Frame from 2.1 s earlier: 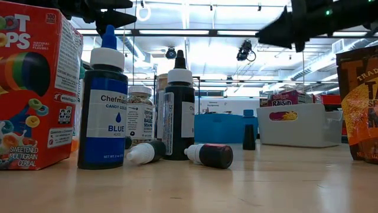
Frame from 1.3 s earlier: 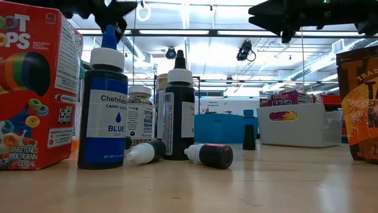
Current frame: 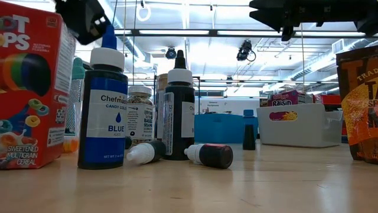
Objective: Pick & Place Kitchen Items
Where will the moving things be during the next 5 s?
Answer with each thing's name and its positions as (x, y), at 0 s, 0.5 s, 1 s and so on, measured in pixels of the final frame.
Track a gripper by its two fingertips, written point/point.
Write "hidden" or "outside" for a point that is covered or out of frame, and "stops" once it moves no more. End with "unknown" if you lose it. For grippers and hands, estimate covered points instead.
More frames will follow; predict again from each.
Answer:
red Froot Loops cereal box: (27, 88) (27, 88) (18, 86) (33, 88) (93, 54) (168, 38) (173, 39) (180, 37) (174, 45) (175, 46) (192, 47)
robot's left gripper: (84, 33)/outside (61, 54)/(37, 22) (40, 63)/(12, 34) (50, 44)/(49, 42) (101, 14)/(101, 14) (165, 7)/(165, 7) (167, 14)/(167, 14) (175, 8)/(175, 8) stops
robot's right gripper: (248, 5)/(249, 14) (249, 4)/(249, 13) (249, 3)/(249, 12) (249, 3)/(249, 12) outside/(249, 9) outside outside outside/(179, 12) (179, 15)/(180, 19) (179, 17)/(179, 18) (195, 16)/(195, 17)

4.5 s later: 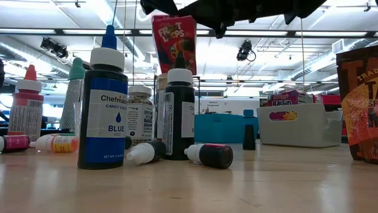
red Froot Loops cereal box: (175, 46) (192, 47) (239, 41) (269, 55) (277, 76) (268, 83) (260, 89) stops
white plastic bin with cereal boxes: (299, 125) (299, 125) (299, 125) (299, 125) (300, 125) (292, 125) (284, 125) stops
robot's left gripper: (176, 13)/(176, 11) (175, 11)/(175, 9) outside outside outside outside outside outside outside outside (122, 10)/(122, 9)
robot's right gripper: (179, 17)/(179, 18) (195, 16)/(195, 17) (236, 11)/(236, 11) (265, 29)/(265, 29) (277, 57)/(277, 57) (280, 81)/(283, 83) (273, 73)/(277, 76) (267, 51)/(267, 51) (257, 48)/(263, 53) (253, 62)/(259, 64) (254, 59)/(254, 59)

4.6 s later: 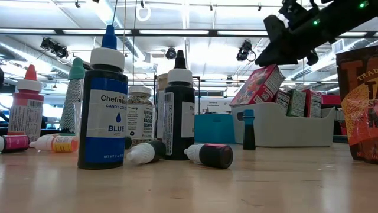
red Froot Loops cereal box: (259, 91) (259, 91) (259, 91) (258, 92) (257, 94) (251, 83) (253, 80) (259, 97) (258, 111) stops
robot's left gripper: outside (123, 10)/(122, 9) (122, 13)/(121, 12) (123, 15)/(123, 14) (123, 15)/(123, 13) (123, 15)/(123, 14) (123, 15)/(123, 14) (123, 15)/(123, 13) (123, 15)/(123, 14) (122, 18)/(122, 17) (123, 20)/(123, 19)
robot's right gripper: (255, 64)/(258, 65) (252, 53)/(252, 53) (249, 41)/(252, 42) (253, 61)/(262, 63) (257, 75)/(259, 75) (250, 63)/(250, 63) (245, 52)/(245, 52) (251, 74)/(251, 74) (243, 86)/(247, 84) (215, 52)/(223, 54) (179, 30)/(181, 47)

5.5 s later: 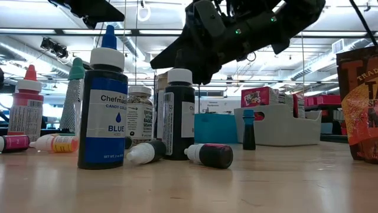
brown spice jar with gold lid: (168, 112) (167, 112) (169, 112) (184, 88) (199, 66) (199, 100) (201, 122) stops
robot's right gripper: (154, 69)/(160, 83) (151, 60)/(158, 72) (163, 89)/(170, 95) (172, 62)/(183, 68) (190, 55)/(203, 59) (188, 91)/(201, 92) (191, 110)/(203, 111) (187, 94)/(201, 96) (162, 46)/(169, 56) (132, 63)/(144, 74) (130, 87)/(144, 95)

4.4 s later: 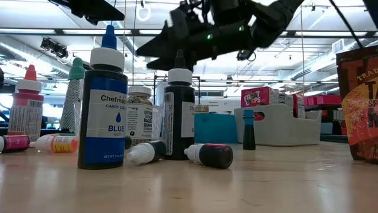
bagel sesame seasoning jar: (139, 117) (140, 118) (142, 112) (164, 89) (200, 99) (212, 111) (214, 120) stops
robot's left gripper: (124, 18)/(123, 17) (124, 18)/(123, 17) (124, 18)/(123, 17) (124, 18)/(123, 18) (124, 19)/(123, 18) (124, 19)/(123, 18) (124, 19)/(123, 18) (123, 19)/(123, 18) (119, 10)/(116, 6) outside outside
robot's right gripper: (136, 54)/(146, 66) (129, 85)/(144, 93) (132, 89)/(141, 95) (162, 54)/(170, 59) (194, 82)/(204, 84) (201, 102)/(212, 103) (203, 104)/(216, 104) (193, 75)/(204, 79) (186, 36)/(191, 47) (197, 10)/(192, 24) (197, 6)/(191, 20)

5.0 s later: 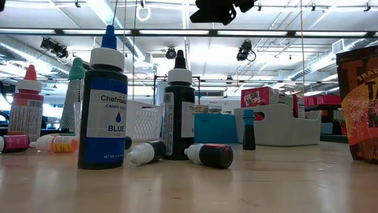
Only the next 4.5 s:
robot's left gripper: outside outside outside outside outside (42, 49)/outside (153, 46)/(150, 38) (166, 64)/(171, 59) (179, 98)/(186, 96) (181, 107)/(188, 107)
robot's right gripper: (197, 6)/(191, 20) (196, 5)/(190, 19) (196, 4)/(191, 19) (196, 5)/(191, 20) (196, 5)/(191, 20) (196, 5)/(191, 20) (197, 8)/(192, 22) (205, 43)/(205, 44) (201, 46)/(201, 44) (200, 47)/(201, 46)

